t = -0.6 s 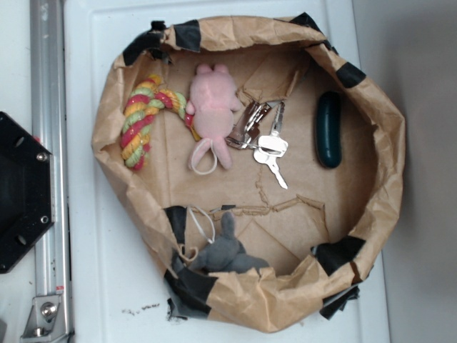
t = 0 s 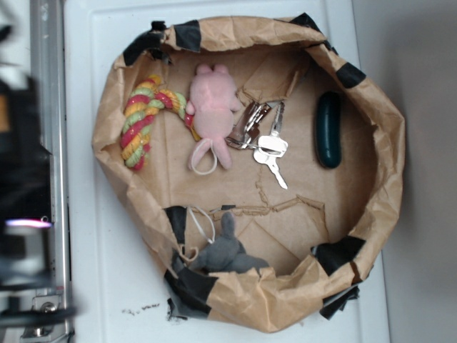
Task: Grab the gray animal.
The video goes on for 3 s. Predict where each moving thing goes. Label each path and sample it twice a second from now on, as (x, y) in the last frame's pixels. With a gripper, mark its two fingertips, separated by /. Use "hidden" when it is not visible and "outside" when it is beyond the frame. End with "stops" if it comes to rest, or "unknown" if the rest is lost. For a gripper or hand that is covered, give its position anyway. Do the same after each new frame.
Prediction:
black robot gripper: outside (218, 175)/(289, 187) (239, 189)/(300, 202) (214, 219)/(269, 231) (210, 240)/(252, 249) (223, 222)/(245, 228) (232, 156)/(256, 163)

